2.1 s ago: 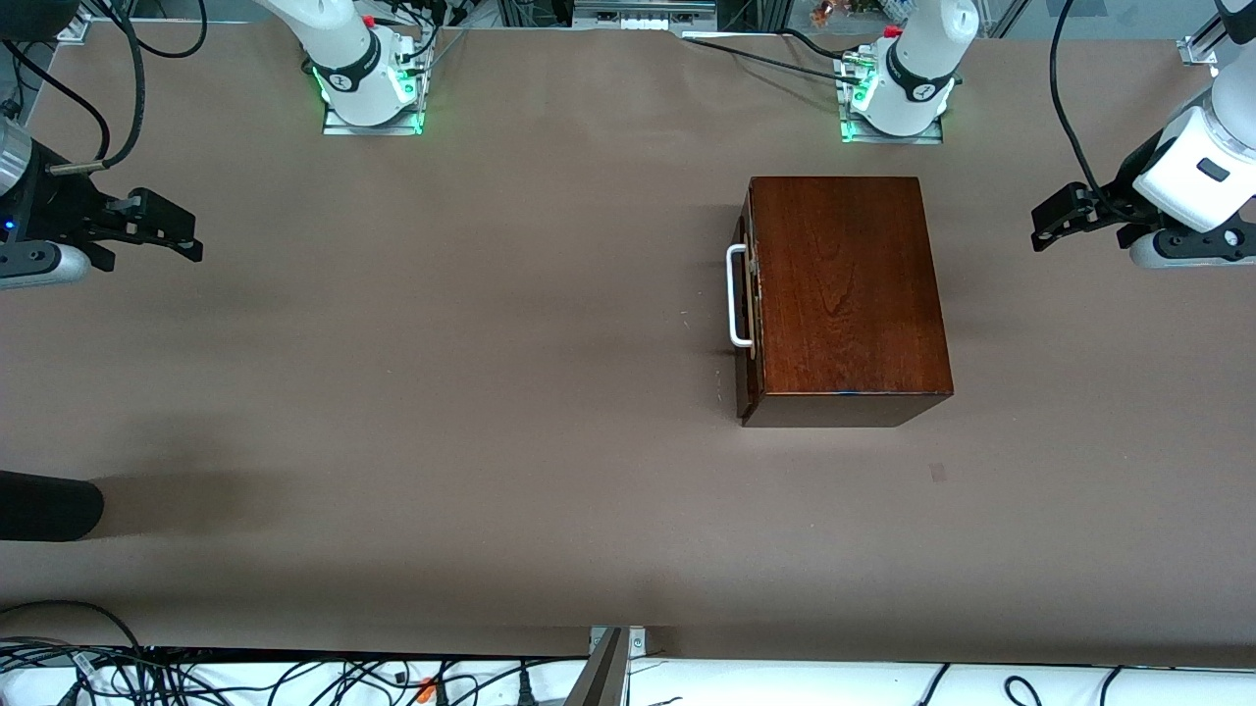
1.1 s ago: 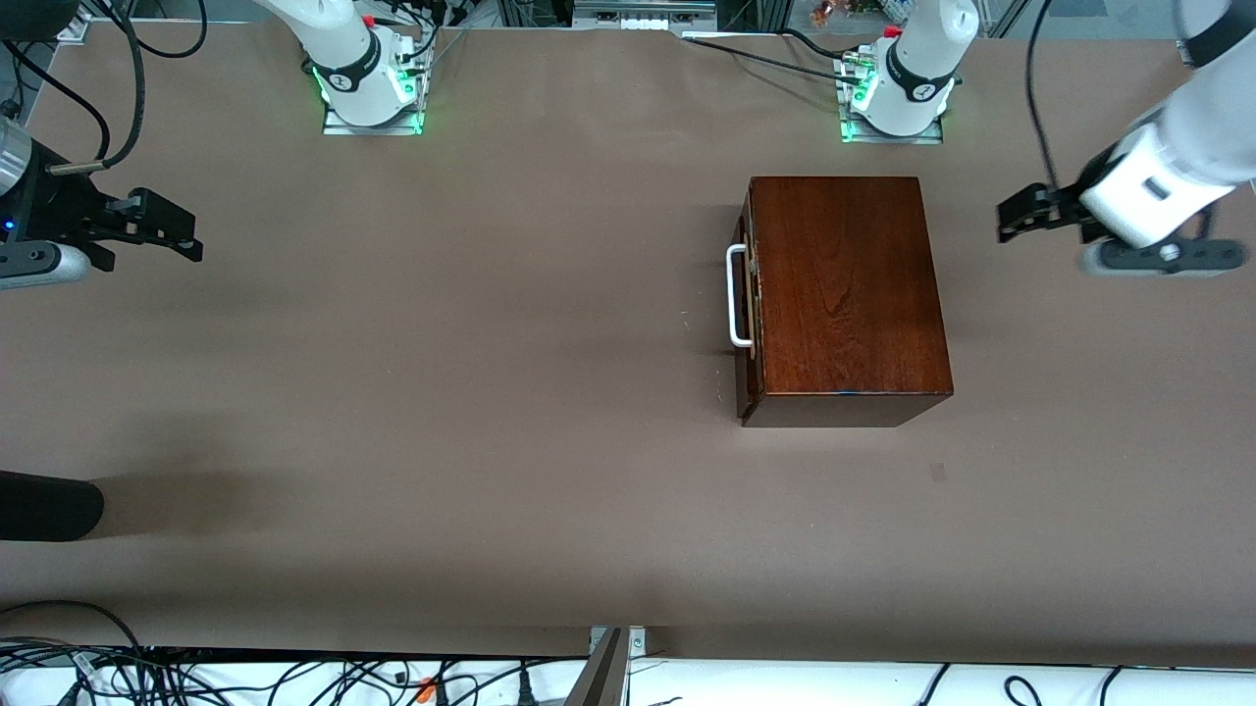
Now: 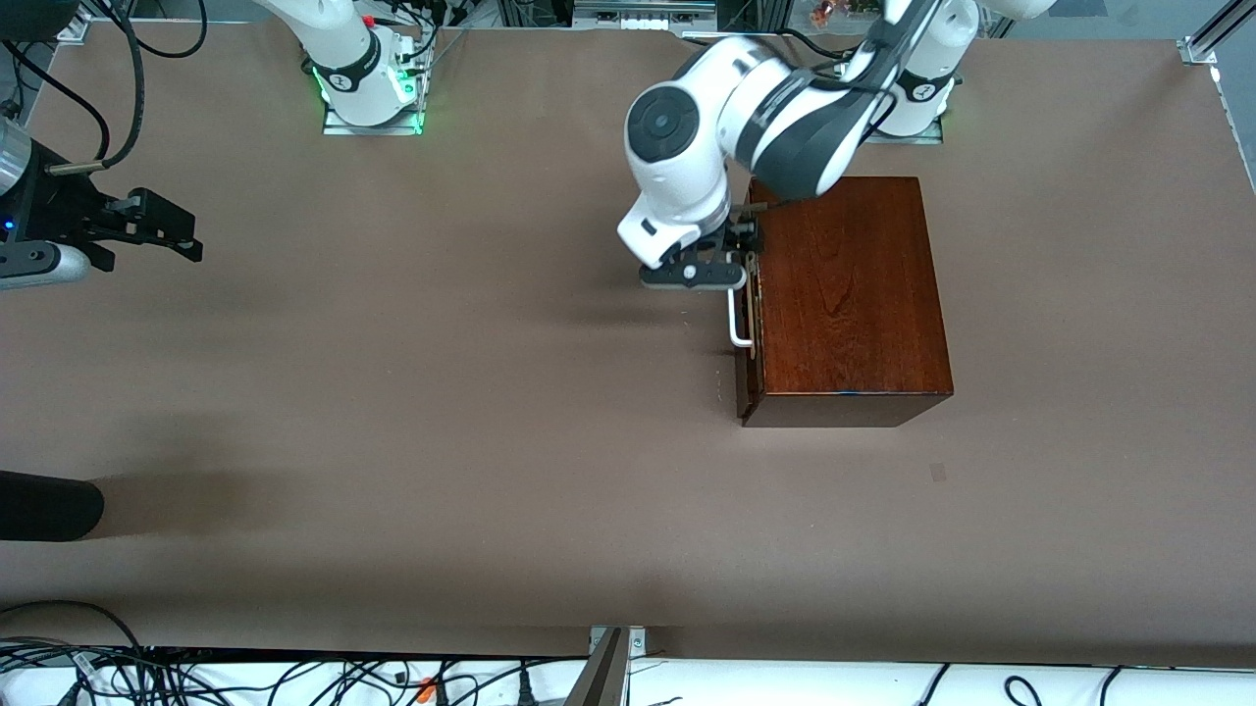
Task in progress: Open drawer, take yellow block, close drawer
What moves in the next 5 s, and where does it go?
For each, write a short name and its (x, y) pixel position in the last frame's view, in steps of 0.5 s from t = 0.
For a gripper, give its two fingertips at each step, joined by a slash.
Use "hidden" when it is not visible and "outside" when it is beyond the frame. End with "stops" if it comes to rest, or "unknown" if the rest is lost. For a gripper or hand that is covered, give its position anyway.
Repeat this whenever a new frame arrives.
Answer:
wooden drawer with white handle: (820, 298) (820, 298) (820, 298) (820, 298) (817, 298) (798, 298) (773, 298) (762, 298) (753, 298) stops
robot's left gripper: (681, 256)/(742, 256) (687, 295)/(743, 294) (691, 311)/(745, 308) (690, 315)/(743, 311) (682, 313)/(735, 308) (667, 313)/(720, 307) (631, 297)/(686, 293) (621, 297)/(676, 292) (610, 298)/(665, 294) (612, 282)/(671, 277) (747, 263)/(821, 260)

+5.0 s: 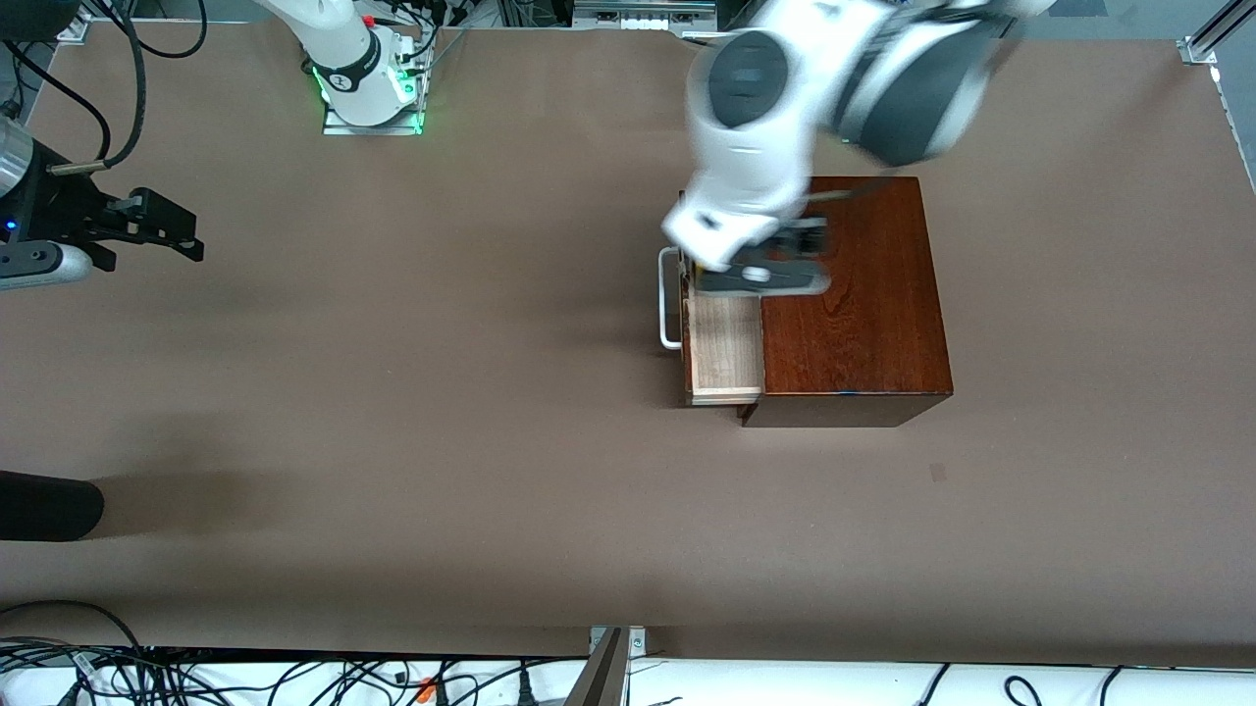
robot's left gripper: (728, 263)/(800, 259) (914, 250)/(996, 258) (1049, 231)/(1127, 236) (1043, 218)/(1124, 212) (1047, 219)/(1129, 222) stops
robot's right gripper: (118, 263)/(198, 254) (198, 262)/(275, 241) (366, 211)/(436, 166) (557, 219)/(602, 165) (665, 251)/(682, 200) (695, 262)/(702, 215) (711, 287)/(715, 241) (711, 293)/(712, 247) (709, 294)/(708, 257) (708, 289)/(709, 263) (705, 250)/(710, 221)

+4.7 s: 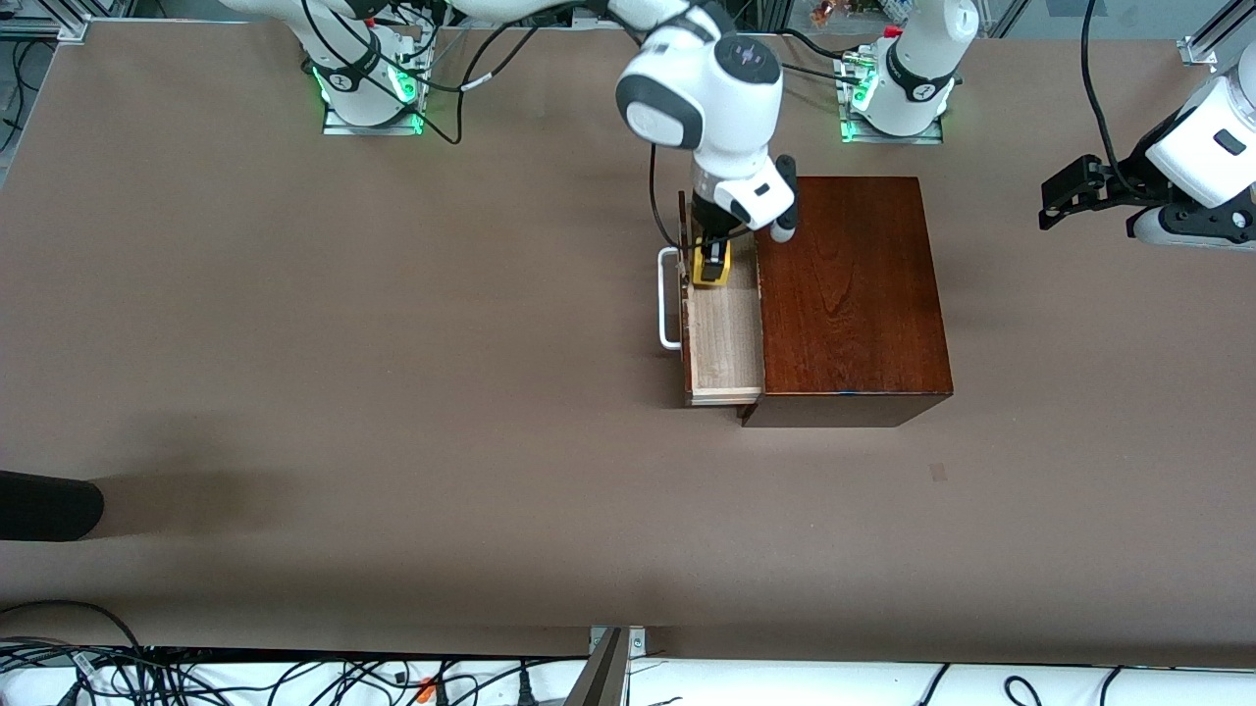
wooden drawer with white handle: (752, 298) (752, 298) (752, 298) (752, 298) (752, 298) (759, 298) (787, 298) (820, 298) stops
yellow block: (710, 265) (688, 233) (526, 338) (415, 355) (347, 365) (349, 375) (358, 390) (363, 400) stops
robot's left gripper: (1050, 220)/(1133, 226) (1046, 219)/(1128, 226) (944, 229)/(987, 248) (752, 247)/(752, 248) (635, 300)/(635, 301) (644, 300)/(644, 300) (686, 298)/(686, 299) (723, 308)/(723, 309) (689, 276)/(693, 297) (759, 206)/(814, 252) (948, 239)/(1031, 262)
robot's right gripper: (708, 280)/(710, 253) (682, 248)/(694, 217) (499, 346)/(531, 315) (362, 368)/(399, 348) (326, 366)/(360, 355) (333, 373)/(364, 366) (344, 393)/(374, 388) (346, 402)/(377, 398) (304, 402)/(360, 392) (237, 333)/(302, 319) (171, 267)/(245, 250)

